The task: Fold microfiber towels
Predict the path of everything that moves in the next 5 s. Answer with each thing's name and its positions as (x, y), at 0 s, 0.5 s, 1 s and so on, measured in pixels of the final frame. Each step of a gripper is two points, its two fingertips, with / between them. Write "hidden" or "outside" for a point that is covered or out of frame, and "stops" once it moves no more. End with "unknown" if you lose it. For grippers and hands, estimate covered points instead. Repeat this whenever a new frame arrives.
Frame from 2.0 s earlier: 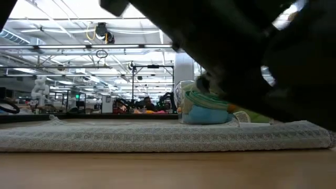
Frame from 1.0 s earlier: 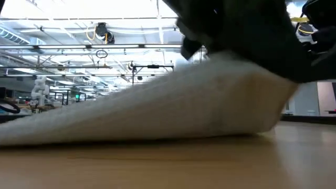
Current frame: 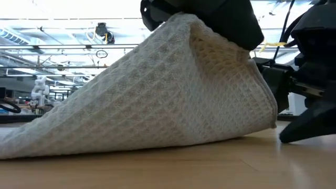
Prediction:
white waffle-weave towel: (168, 96) (135, 81) (102, 66) (134, 60) (157, 65) (159, 75) (152, 91) (144, 107) (144, 117) (143, 125) (142, 129)
robot's left gripper: (247, 44)/(250, 42) (213, 38)/(213, 38) outside outside outside outside (131, 53)/(131, 52) (128, 72)/(128, 73) (123, 95)/(123, 97) (124, 101)/(126, 103) (130, 53)/(136, 52)
robot's right gripper: (273, 140)/(249, 126) (259, 102)/(257, 101) (207, 2)/(207, 2) outside outside (246, 6)/(244, 7) (217, 58)/(216, 59) (200, 74)/(200, 74) (195, 96)/(195, 96) (192, 91)/(192, 92) (195, 68)/(193, 73)

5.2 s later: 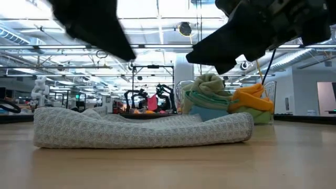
white waffle-weave towel: (142, 130) (143, 130) (143, 130) (143, 131) (140, 130) (140, 130) (140, 130) (143, 130) (143, 109) (142, 102) (142, 102)
robot's left gripper: (131, 57)/(136, 56) (98, 120)/(99, 121) (117, 79)/(117, 79) (104, 119)/(104, 120) (106, 98)/(106, 98) (94, 48)/(88, 45) (81, 101)/(43, 121) (80, 133)/(71, 142) (89, 85)/(89, 85) (101, 60)/(100, 60) (101, 61)/(101, 61)
robot's right gripper: (190, 54)/(187, 60) (189, 123)/(188, 123) (179, 86)/(179, 86) (173, 112)/(173, 112) (176, 126)/(175, 126) (220, 100)/(216, 101) (243, 98)/(235, 99) (231, 99)/(224, 98) (260, 98)/(231, 89) (244, 122)/(214, 103) (220, 134)/(210, 123)

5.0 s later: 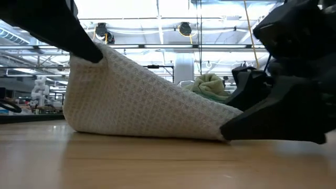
white waffle-weave towel: (142, 102) (146, 102) (150, 102) (155, 102) (155, 115) (155, 123) (155, 125) (156, 127) (156, 127) stops
robot's left gripper: (101, 61)/(101, 61) (94, 58)/(93, 58) (89, 68)/(88, 67) (102, 73)/(102, 72) (114, 88)/(114, 89) (130, 51)/(133, 49) (130, 86)/(131, 86) (111, 121)/(111, 123) (128, 78)/(127, 77) (146, 98)/(140, 114) (151, 127)/(149, 139)
robot's right gripper: (220, 134)/(210, 123) (216, 104)/(214, 104) (211, 67)/(210, 68) (214, 86)/(214, 87) (212, 98)/(211, 100) (215, 99)/(212, 102) (189, 87)/(188, 89) (194, 129)/(194, 128) (202, 95)/(201, 95) (238, 84)/(234, 85) (254, 93)/(250, 94)

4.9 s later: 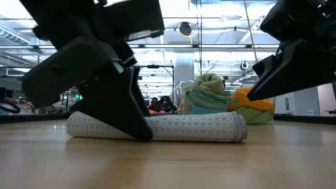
white waffle-weave towel: (156, 127) (165, 122) (180, 107) (190, 82) (221, 34) (239, 5) (236, 3) (228, 5) (230, 8) (232, 11) (232, 25)
robot's left gripper: (150, 123)/(148, 138) (161, 127)/(160, 128) (174, 95)/(174, 95) (182, 68)/(182, 68) (208, 5)/(207, 6) outside outside outside outside outside outside
robot's right gripper: (254, 97)/(250, 98) (237, 64)/(230, 68) (239, 82)/(221, 74) (254, 37)/(235, 48) outside/(236, 25) outside/(242, 4) outside/(226, 5) outside outside outside (228, 34)/(228, 34)

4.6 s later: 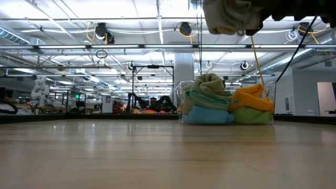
white waffle-weave towel: (232, 12) (233, 29) (233, 46) (232, 57) (227, 43) (244, 30) (244, 27) (239, 26) (244, 19) (237, 12) (237, 12)
clear plastic bin of colored towels: (227, 103) (229, 103) (232, 103) stops
robot's left gripper: outside outside (181, 7)/(189, 3) (186, 26)/(194, 25) (192, 15)/(198, 16) (203, 6)/outside (215, 24)/(223, 9) (219, 27)/(225, 13) (221, 14)/outside (222, 12)/outside (229, 17)/outside
robot's right gripper: outside (230, 40)/(231, 40) (237, 65)/(236, 63) (232, 54)/(233, 52) (224, 43)/(224, 44) (243, 28)/(243, 29) (240, 33)/(239, 35) (238, 22)/(237, 24) (244, 15)/(243, 17) (238, 6)/(236, 9) (237, 4)/(235, 6)

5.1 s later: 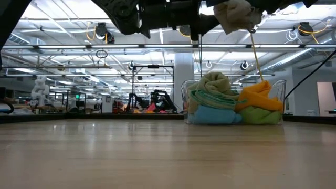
white waffle-weave towel: (237, 12) (238, 8) (237, 9) (236, 11) (235, 12) (229, 37) (244, 61) (245, 68) (248, 68) (249, 74) (250, 82)
robot's left gripper: (229, 15)/outside (227, 4)/outside (225, 3)/outside (226, 0)/outside (224, 3)/(225, 1) (221, 29)/(222, 27) (240, 56)/(241, 54) (237, 67)/(240, 63) (243, 55)/(245, 51) (236, 71)/(239, 67) (243, 80)/(245, 76)
robot's right gripper: (237, 4)/(236, 7) (238, 1)/(236, 4) (233, 1)/(232, 3) (233, 2)/(231, 4) (234, 6)/(231, 12) (251, 4)/(248, 15) outside/(249, 8) outside/(251, 7) outside/(256, 5) outside/(258, 3) outside/(258, 2)

